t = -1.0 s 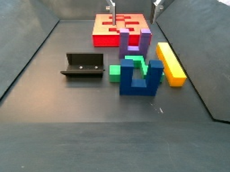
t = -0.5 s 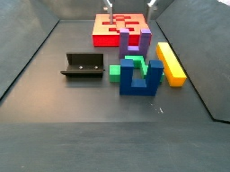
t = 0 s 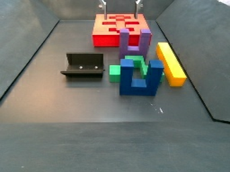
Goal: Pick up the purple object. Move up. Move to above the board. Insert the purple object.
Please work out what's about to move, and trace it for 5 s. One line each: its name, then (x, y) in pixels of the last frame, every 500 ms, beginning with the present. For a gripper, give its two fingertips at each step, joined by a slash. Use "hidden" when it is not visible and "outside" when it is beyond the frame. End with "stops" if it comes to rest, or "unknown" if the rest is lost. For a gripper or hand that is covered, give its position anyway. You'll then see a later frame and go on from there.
purple U-shaped block: (134, 44) (134, 44) (134, 44) (134, 44) (133, 44) (132, 44) (132, 43) (133, 39) (136, 23) (139, 0) hidden
gripper: (106, 18)/(133, 17) (106, 24)/(131, 24) (107, 28)/(131, 28) (108, 37)/(132, 36) (113, 38)/(127, 38) (115, 39)/(126, 39) (114, 37)/(125, 37) (116, 36)/(126, 36) (116, 22)/(128, 22) outside outside

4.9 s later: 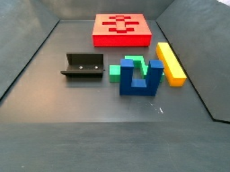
purple U-shaped block: hidden hidden hidden hidden hidden (126, 0) (122, 1) (120, 2) (119, 5) (119, 6) (120, 7)
gripper: outside outside outside outside outside outside outside outside outside outside/(114, 0) (109, 1)/(117, 2)

